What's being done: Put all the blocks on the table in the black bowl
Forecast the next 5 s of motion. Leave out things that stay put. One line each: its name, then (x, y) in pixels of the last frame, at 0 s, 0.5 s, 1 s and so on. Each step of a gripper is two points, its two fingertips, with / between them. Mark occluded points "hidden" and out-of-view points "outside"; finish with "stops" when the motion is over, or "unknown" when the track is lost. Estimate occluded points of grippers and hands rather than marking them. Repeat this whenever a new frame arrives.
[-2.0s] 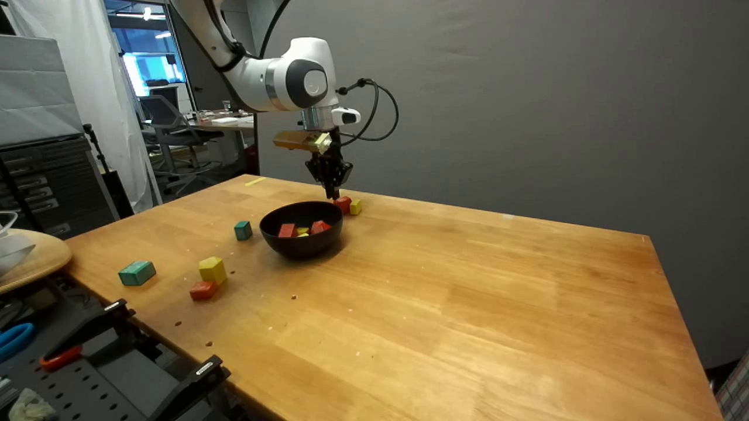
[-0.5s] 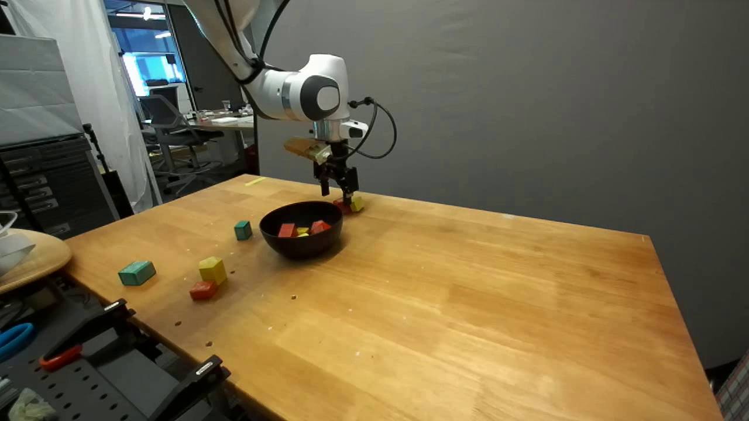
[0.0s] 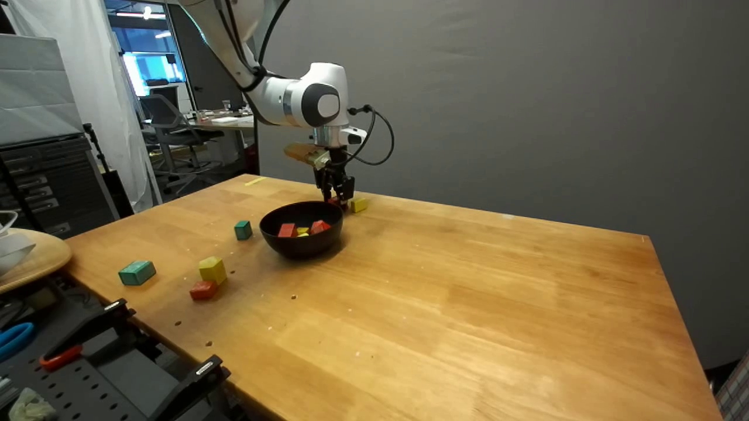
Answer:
red block: (336, 205) (330, 194) (305, 184) (292, 223) (290, 232) stops
gripper: (341, 212)/(328, 206) (337, 201)/(325, 198) (312, 189)/(299, 187) (304, 220)/(284, 212) (321, 171)/(292, 163) (341, 168)/(311, 163) (348, 186)/(319, 181) (359, 197)/(330, 191) (369, 207)/(347, 202) (348, 212)/(342, 211) (340, 200)/(336, 200)

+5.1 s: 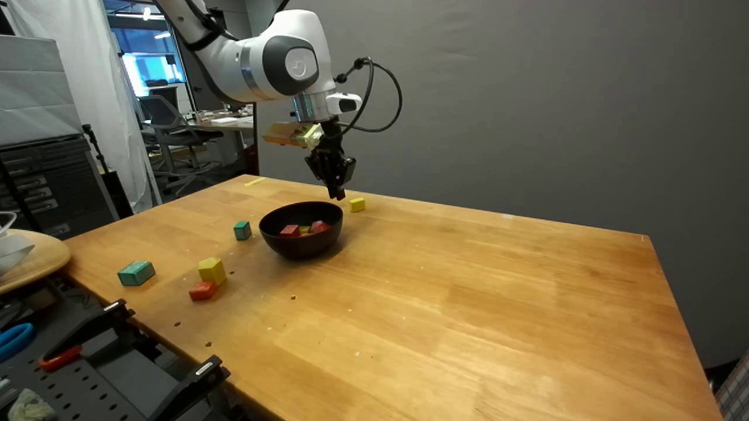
small yellow block: (357, 205) (357, 205) (357, 205) (357, 205) (358, 205) (347, 193) (330, 198) (313, 222) (307, 229) stops
gripper: (341, 199)/(335, 198) (341, 202)/(328, 199) (363, 207)/(338, 200) (367, 216)/(350, 207) (363, 209)/(359, 206) (357, 192)/(352, 190) (336, 198)/(331, 196) (331, 224)/(318, 218) (321, 210)/(293, 205) (269, 196)/(234, 197) (268, 218)/(234, 217)

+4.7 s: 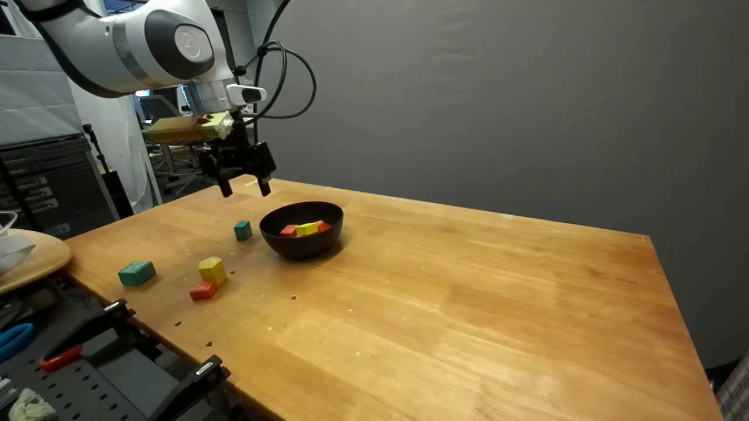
small teal block: (242, 230) (242, 230) (242, 230) (242, 230) (242, 230) (242, 230) (241, 230) (235, 230) (248, 209) (263, 196) (270, 209)
gripper: (266, 194)/(229, 196) (267, 235)/(234, 233) (270, 221)/(237, 221) (276, 193)/(247, 202) (256, 193)/(226, 203) (255, 215)/(220, 219) (252, 231)/(216, 228) (241, 232)/(225, 230) (246, 217)/(235, 217) (282, 181)/(273, 181) (293, 209)/(279, 208)

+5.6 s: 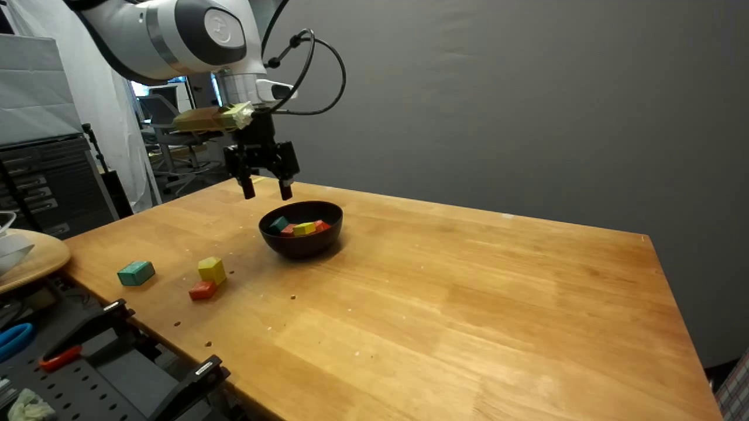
large teal block: (136, 274) (136, 274) (136, 274) (136, 274) (136, 274) (131, 274) (124, 274) (164, 237) (226, 209) (279, 216) (303, 220)
gripper: (288, 199)/(253, 199) (265, 191)/(222, 196) (255, 211)/(211, 213) (190, 252)/(140, 252) (148, 267)/(96, 267) (155, 276)/(123, 273) (145, 272)/(125, 270) (167, 240)/(150, 241) (258, 191)/(242, 192) (311, 189)/(288, 190) (309, 172)/(270, 176)

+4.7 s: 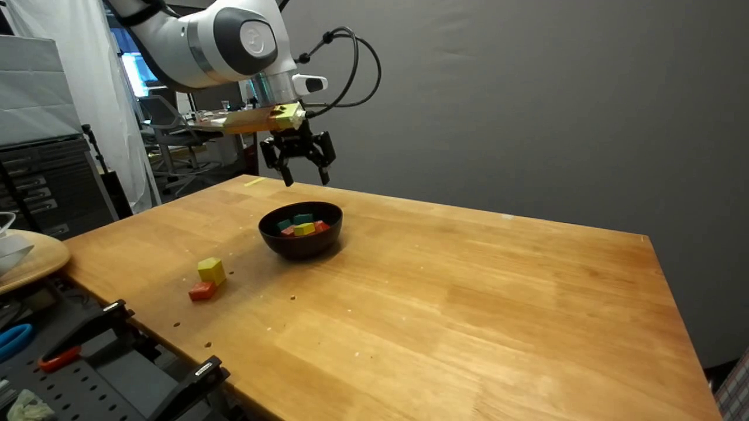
yellow pentagonal block: (212, 270) (212, 270) (212, 270) (212, 270) (212, 270) (212, 271) (222, 270) (237, 239) (269, 198) (284, 204) (283, 214)
gripper: (325, 183)/(292, 186) (271, 164)/(228, 168) (197, 191)/(155, 188) (197, 220)/(173, 210) (222, 237)/(208, 227) (218, 281)/(204, 265) (235, 290)/(225, 280) (245, 253)/(234, 247) (276, 193)/(264, 192) (297, 199)/(269, 199) (247, 213)/(204, 212)

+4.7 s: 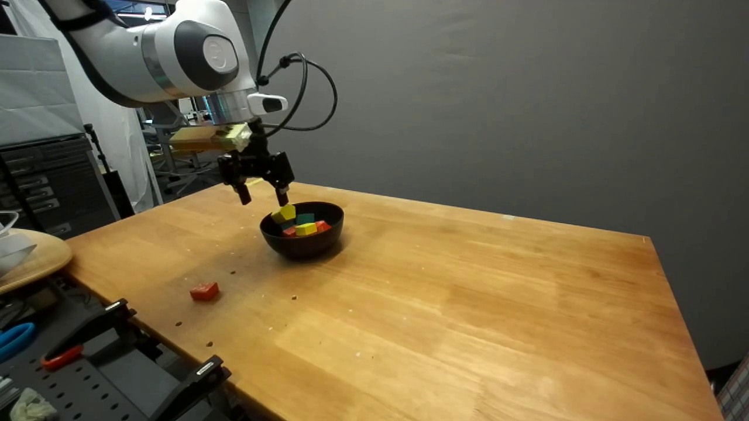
flat red block: (204, 291) (204, 291) (204, 291) (204, 291) (204, 291) (204, 290) (203, 291) (202, 291) (199, 289) (201, 272) (206, 244)
gripper: (282, 204)/(248, 203) (229, 214)/(182, 211) (214, 214)/(163, 210) (215, 248)/(172, 242) (232, 273)/(198, 268) (236, 281)/(200, 273) (224, 287)/(186, 276) (213, 289)/(176, 278) (195, 300)/(178, 295) (196, 289)/(180, 286) (227, 222)/(215, 223)

